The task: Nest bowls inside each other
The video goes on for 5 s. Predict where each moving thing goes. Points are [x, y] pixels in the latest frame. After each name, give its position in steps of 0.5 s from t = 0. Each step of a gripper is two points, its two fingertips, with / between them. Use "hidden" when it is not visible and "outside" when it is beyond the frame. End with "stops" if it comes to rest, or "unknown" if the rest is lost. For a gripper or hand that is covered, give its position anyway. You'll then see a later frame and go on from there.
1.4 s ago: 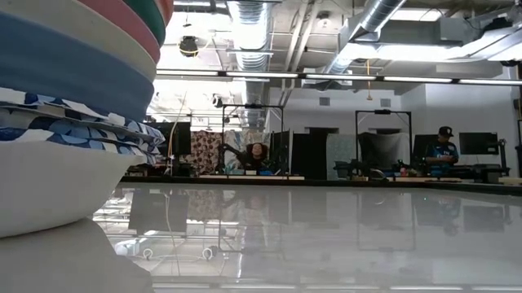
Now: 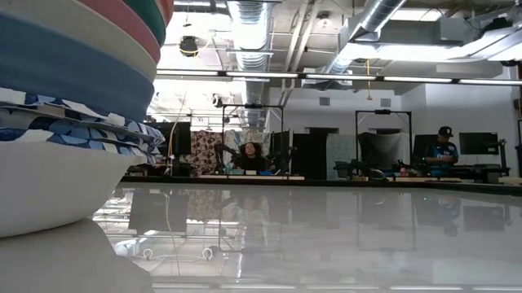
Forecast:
robot's right gripper: outside outside outside outside/[418, 0] [416, 32]/[415, 34] [420, 49]/[418, 50] [426, 11]/[424, 13] outside [434, 1]/[432, 4] [434, 1]/[431, 4] [426, 53]/[424, 55]

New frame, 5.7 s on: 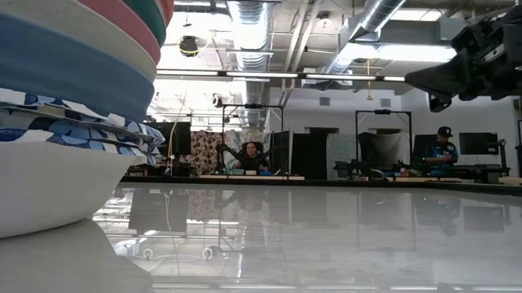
robot's left gripper: outside [54, 26]/[25, 17] [74, 56]/[47, 48] [118, 79]/[106, 75] [121, 86]/[110, 82] [131, 76]/[122, 71] stops
robot's right gripper: [405, 81]/[404, 83] [402, 84]/[402, 85] [402, 83]/[401, 84] [397, 93]/[396, 94] [396, 96]/[396, 97] [395, 102]/[395, 103] [395, 102]/[395, 103] [395, 102]/[395, 103] [398, 96]/[397, 97] [397, 92]/[397, 93] [398, 86]/[398, 87]

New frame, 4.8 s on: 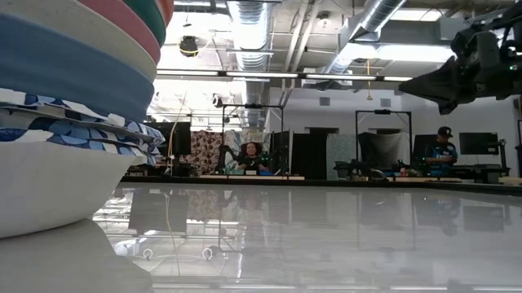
robot's right gripper: [398, 91]/[397, 92] [401, 71]/[401, 73] [405, 80]/[404, 81] stops

